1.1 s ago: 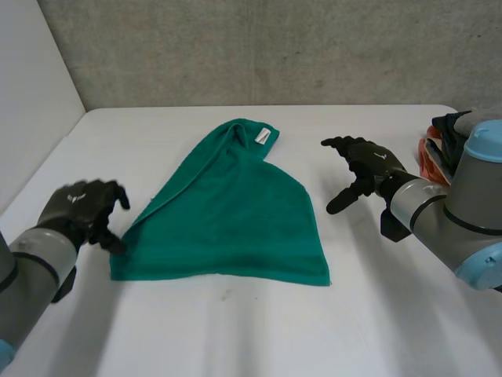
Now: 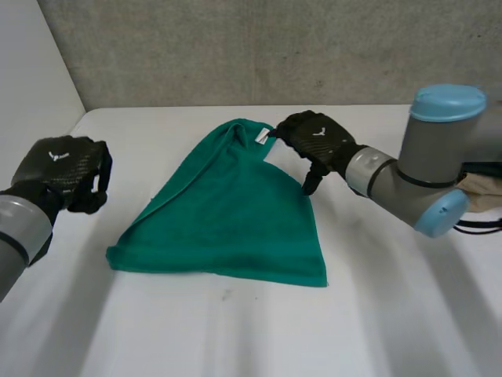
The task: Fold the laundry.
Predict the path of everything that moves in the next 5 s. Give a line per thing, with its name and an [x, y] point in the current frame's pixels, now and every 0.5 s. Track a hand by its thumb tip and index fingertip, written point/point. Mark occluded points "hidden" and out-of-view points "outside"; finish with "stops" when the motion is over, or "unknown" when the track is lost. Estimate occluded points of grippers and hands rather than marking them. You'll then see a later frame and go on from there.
green towel: [225, 214] [225, 214] [222, 208] [221, 227] [212, 233] [188, 219] [211, 193] [275, 181] [275, 207] [275, 232] [285, 230]
left robot hand: [99, 203]/[103, 193] [122, 276]/[133, 249] [97, 217]/[104, 198] [108, 199]/[118, 176] [110, 173]/[118, 150] [96, 135]/[98, 113] [98, 138]/[101, 118] [120, 193]/[128, 173] [130, 232]/[139, 201] [140, 272]/[150, 228] [135, 251]/[139, 239]
right robot hand: [306, 192]/[268, 134] [315, 219]/[279, 158] [315, 205]/[278, 145] [257, 203]/[227, 162] [235, 201]/[205, 164] [240, 197]/[209, 154] [267, 173]/[242, 141] [338, 161]/[319, 132] [351, 206]/[339, 167] [363, 251]/[359, 203] [380, 218]/[368, 194]

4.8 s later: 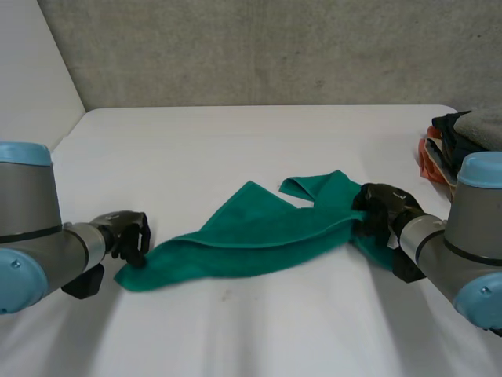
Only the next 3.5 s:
green towel: [275, 232] [300, 229] [307, 101] [335, 147] [311, 154] [310, 159] [323, 140] [292, 194]
left robot hand: [141, 264]/[145, 251] [125, 231]/[130, 221] [61, 22]/[63, 4] [153, 185]/[156, 119] [225, 231]/[231, 176] [211, 244]/[215, 178] [236, 237]/[235, 204] [162, 203]/[162, 187]
right robot hand: [357, 229]/[354, 207] [415, 200]/[388, 176] [396, 2]/[376, 0] [368, 98]/[342, 67] [331, 69]/[301, 31] [319, 68]/[291, 31] [330, 25]/[307, 7] [369, 129]/[345, 108]

